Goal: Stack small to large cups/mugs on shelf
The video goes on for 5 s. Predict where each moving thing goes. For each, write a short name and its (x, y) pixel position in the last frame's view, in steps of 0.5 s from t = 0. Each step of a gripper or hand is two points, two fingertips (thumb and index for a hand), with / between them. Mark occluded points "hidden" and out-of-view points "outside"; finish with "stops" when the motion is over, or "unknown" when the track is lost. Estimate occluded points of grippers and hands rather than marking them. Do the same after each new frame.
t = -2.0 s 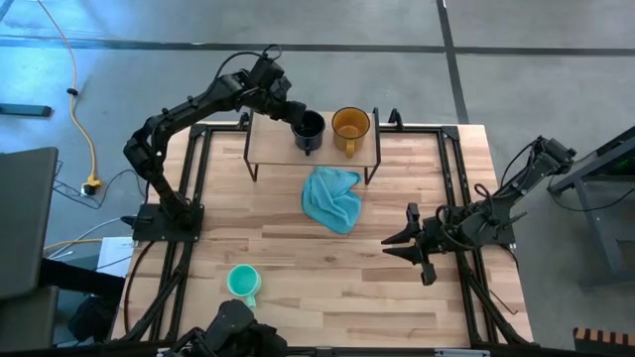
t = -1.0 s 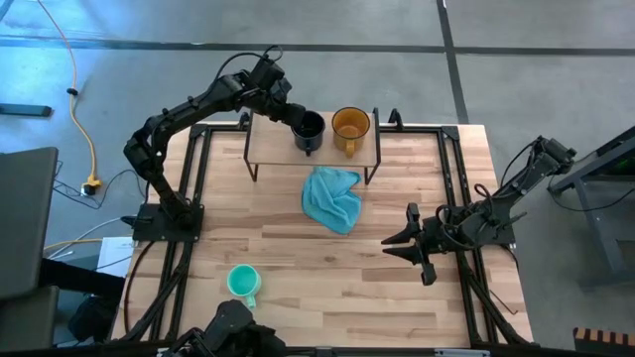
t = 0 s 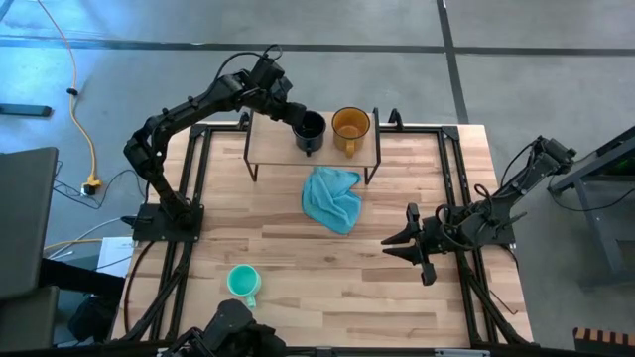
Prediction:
robot's left gripper: (297, 117)/(300, 118) (295, 118)/(298, 119) (295, 118)/(300, 120) (293, 116)/(301, 119) (289, 97)/(297, 101) (273, 120)/(279, 128) (253, 185)/(252, 197) (243, 234)/(243, 245) (238, 258)/(239, 270) (237, 258)/(239, 271) (234, 262)/(237, 274)

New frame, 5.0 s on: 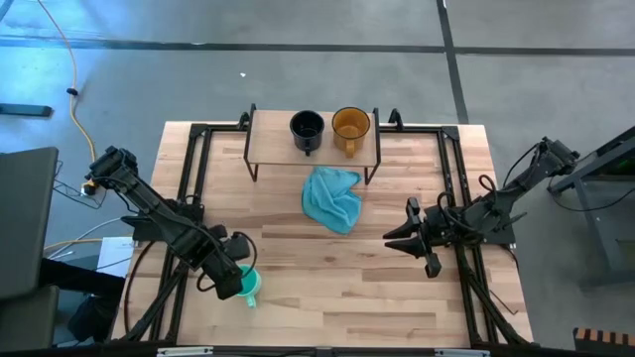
small mint green mug: (244, 283) (244, 283) (244, 283) (244, 283) (245, 283) (244, 287) (245, 281) (253, 254) (260, 221) (266, 187) (266, 150)
robot's left gripper: (234, 262)/(237, 274) (235, 263)/(238, 275) (236, 265)/(239, 276) (239, 266)/(241, 275) (241, 268)/(241, 270) (239, 271)/(239, 271) (243, 266)/(243, 266) (254, 238)/(254, 238) (259, 200)/(259, 200) (264, 171)/(264, 171) (264, 134)/(264, 134)
robot's right gripper: (384, 244)/(383, 238) (384, 244)/(383, 238) (384, 244)/(383, 238) (384, 244)/(383, 238) (384, 244)/(383, 238) (384, 244)/(383, 238) (384, 244)/(383, 239) (384, 244)/(382, 239) (383, 242)/(382, 237) (380, 238)/(379, 233) (369, 248)/(368, 242)

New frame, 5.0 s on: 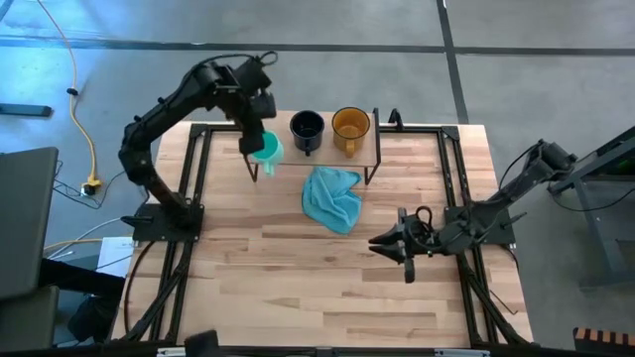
small mint green mug: (266, 150) (266, 142) (265, 135) stops
robot's left gripper: (264, 134)/(264, 134) (263, 124)/(263, 124) (265, 119)/(265, 119) (264, 115)/(264, 115) (267, 116)/(267, 116) (269, 116)/(269, 116) (269, 117)/(269, 117) (270, 117)/(270, 117) (269, 111)/(269, 111) (266, 117)/(266, 117) (266, 116)/(266, 116)

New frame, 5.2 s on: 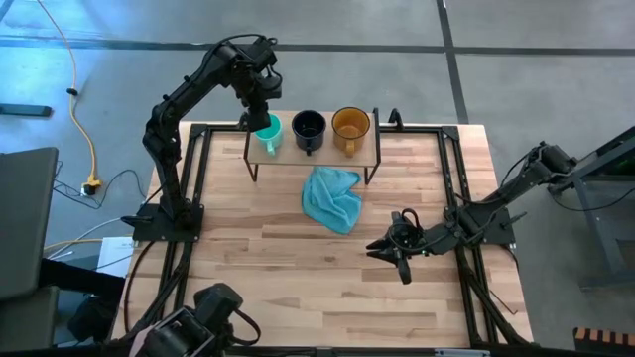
human hand: (185, 330)/(176, 316) (187, 329)/(178, 314) (189, 328)/(180, 313) (190, 328)/(181, 313) (191, 328)/(182, 313) (192, 328)/(182, 313) (192, 327)/(183, 312) (193, 325)/(182, 305) (195, 322)/(182, 298) (196, 319)/(187, 293) (197, 318)/(189, 292)

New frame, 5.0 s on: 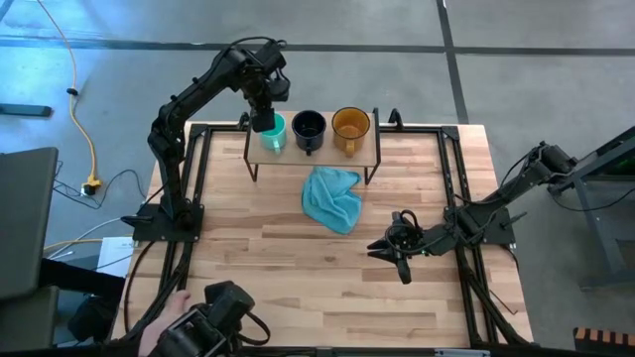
human hand: (197, 318)/(189, 292) (200, 319)/(193, 293) (204, 320)/(197, 294) (204, 319)/(198, 295) (202, 318)/(195, 294) (199, 322)/(190, 299) (196, 331)/(184, 306) outside outside outside outside
robot's left gripper: (270, 108)/(271, 118) (271, 110)/(271, 118) (274, 115)/(273, 119) (275, 116)/(274, 119) (272, 111)/(271, 116) (272, 108)/(272, 113) (271, 101)/(271, 106) (272, 112)/(274, 117) (274, 142)/(277, 145) (279, 143)/(283, 146) (290, 139)/(293, 141)

